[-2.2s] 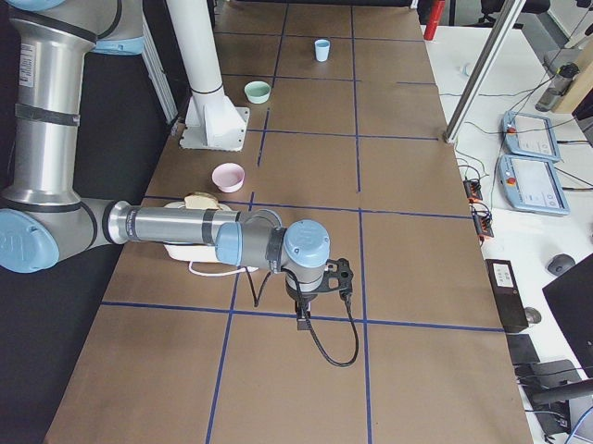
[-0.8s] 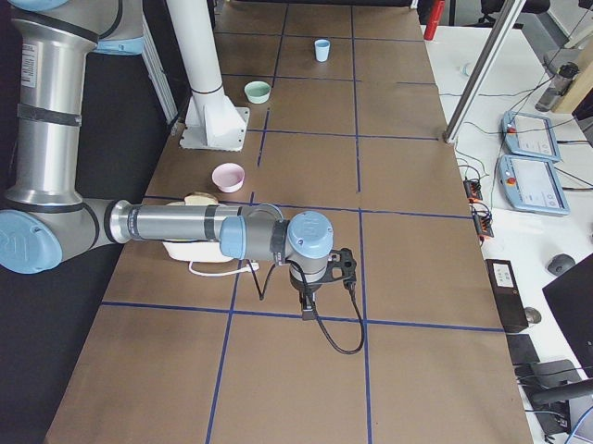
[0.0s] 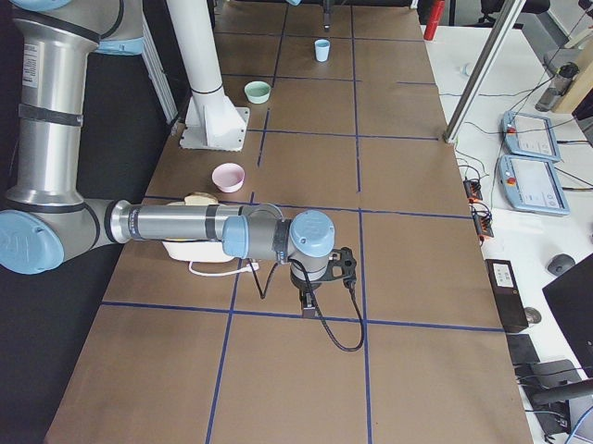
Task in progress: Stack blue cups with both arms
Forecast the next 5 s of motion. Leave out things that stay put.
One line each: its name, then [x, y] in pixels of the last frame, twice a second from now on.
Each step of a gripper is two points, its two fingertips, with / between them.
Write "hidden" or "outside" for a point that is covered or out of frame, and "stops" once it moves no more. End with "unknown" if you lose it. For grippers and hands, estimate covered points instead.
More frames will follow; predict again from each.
light blue cup: [322, 50] [322, 50] [322, 50] [325, 52] [331, 55] [331, 74] [326, 103] [323, 122] stops
robot's left gripper: [325, 26]/[324, 34] [321, 37]/[321, 44] [318, 44]/[318, 50] [317, 51]/[317, 51] [324, 52]/[324, 52] [333, 73]/[333, 73] [327, 111]/[327, 111] [321, 121]/[321, 122] [321, 112]/[323, 121] [324, 82]/[324, 92] [335, 41]/[331, 50]

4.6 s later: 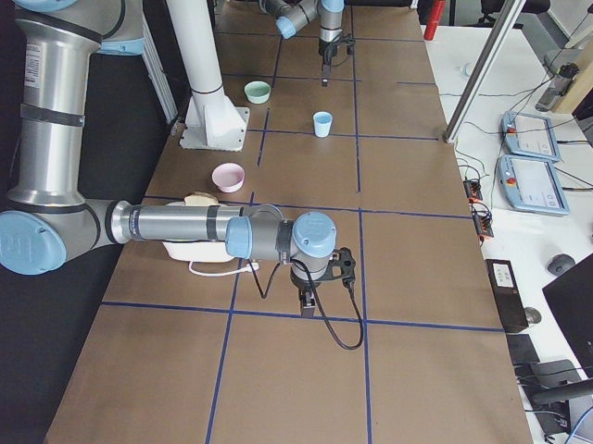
light blue cup: hidden hidden hidden hidden [309, 243] [309, 243] [309, 243] [309, 243] [320, 212] [333, 175] [339, 137]
robot's left gripper: [325, 77]/[324, 87] [337, 35]/[332, 44] outside/[332, 5] outside/[320, 0] stops
robot's right gripper: [302, 277]/[305, 309] [302, 275]/[305, 307] [306, 269]/[310, 300] [309, 250]/[313, 279] [312, 234]/[313, 261] [310, 240]/[311, 265] [307, 244]/[309, 269] [306, 250]/[308, 269] [309, 250]/[309, 251] [331, 204]/[331, 205] [338, 143]/[338, 144]

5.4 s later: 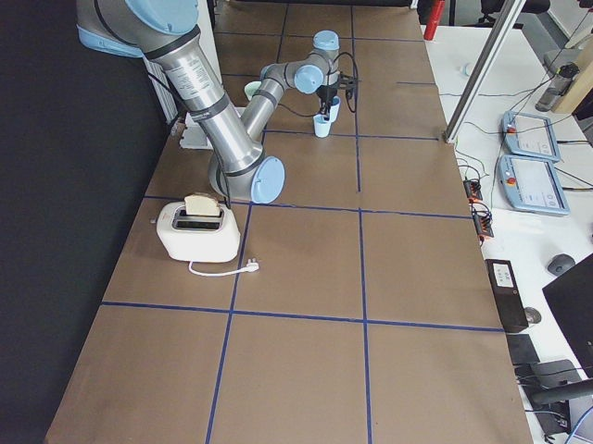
light blue cup: [331, 109] [324, 104] [323, 115] [322, 121] stops
robot's right gripper: [327, 120]/[327, 120] [320, 114]/[320, 115] [321, 113]/[320, 116] [326, 107]/[322, 119] [356, 133]/[356, 152] [361, 194]/[368, 217] [324, 266]/[332, 296] [297, 290]/[299, 324] stops

